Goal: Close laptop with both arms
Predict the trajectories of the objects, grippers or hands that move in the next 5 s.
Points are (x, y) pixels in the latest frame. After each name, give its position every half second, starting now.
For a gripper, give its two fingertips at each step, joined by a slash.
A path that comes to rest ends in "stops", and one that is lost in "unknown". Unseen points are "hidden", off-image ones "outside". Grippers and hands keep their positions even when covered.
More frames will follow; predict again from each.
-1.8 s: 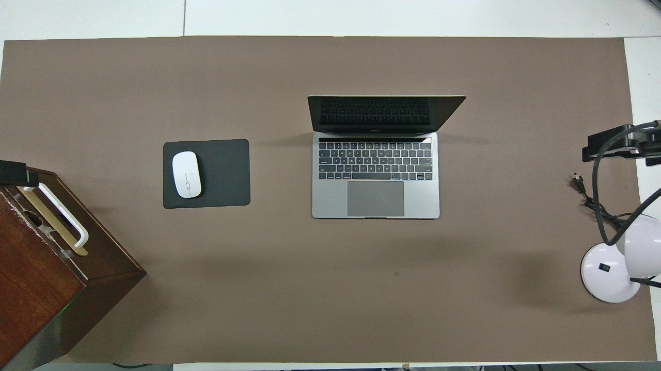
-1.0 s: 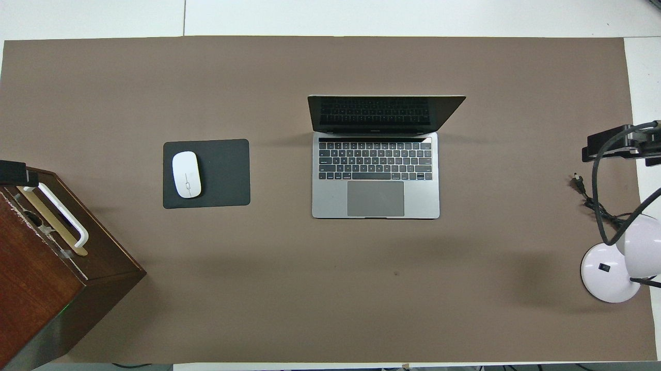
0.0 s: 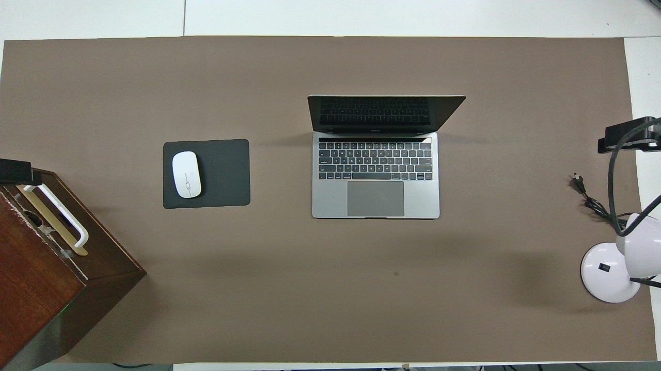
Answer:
robot's left gripper: (33, 177)/outside (30, 178)/outside (8, 174)/(7, 174) (14, 157)/(14, 157) (73, 149)/(72, 149) (141, 157)/(140, 156) (211, 173)/(210, 173) (275, 197)/(274, 197) (308, 202)/(307, 201) (320, 204)/(320, 204) (326, 204)/(326, 203)
robot's right gripper: outside/(604, 145) outside/(615, 95) (606, 12)/(583, 13) outside outside outside (414, 0)/(414, 0) (400, 17)/(399, 17) (395, 30)/(395, 30) (385, 48)/(385, 48) (386, 61)/(386, 61)

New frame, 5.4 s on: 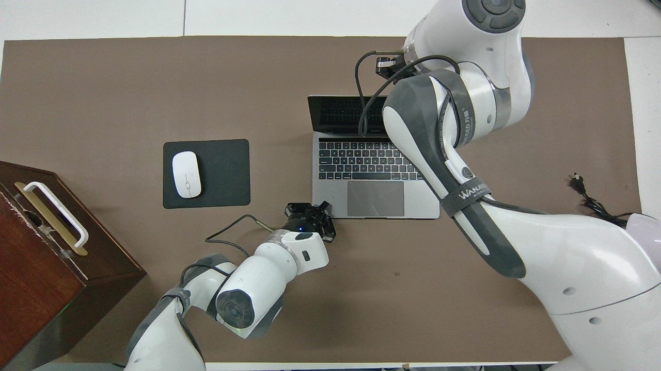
silver laptop: (380, 157) (380, 160) (378, 173) stops
robot's right gripper: (397, 79)/(396, 79) (400, 105)/(400, 105) (404, 132)/(404, 132) (410, 157)/(410, 157) (408, 171)/(408, 171) (408, 176)/(408, 176) (405, 179)/(405, 179) (401, 182)/(401, 181) (401, 182)/(400, 182) (401, 176)/(401, 176) (421, 144)/(420, 144)

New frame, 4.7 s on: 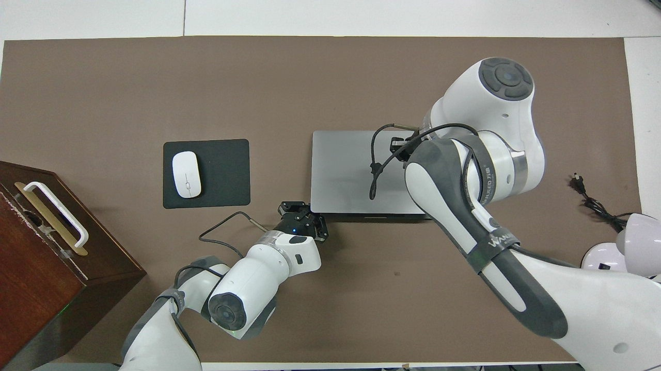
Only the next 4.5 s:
robot's left gripper: (320, 201)/(319, 201) (318, 202)/(318, 201) (305, 204)/(304, 204) (285, 211)/(285, 211) (244, 210)/(244, 210) (174, 202)/(159, 198) (116, 193)/(64, 188) (51, 182)/outside (48, 179)/outside (66, 175)/(8, 178)
robot's right gripper: (406, 165)/(406, 165) (450, 119)/(450, 119) (543, 105)/(517, 104) (610, 118)/(552, 122) outside/(601, 139) outside/(607, 159) outside/(598, 162) (658, 163)/(594, 164) stops

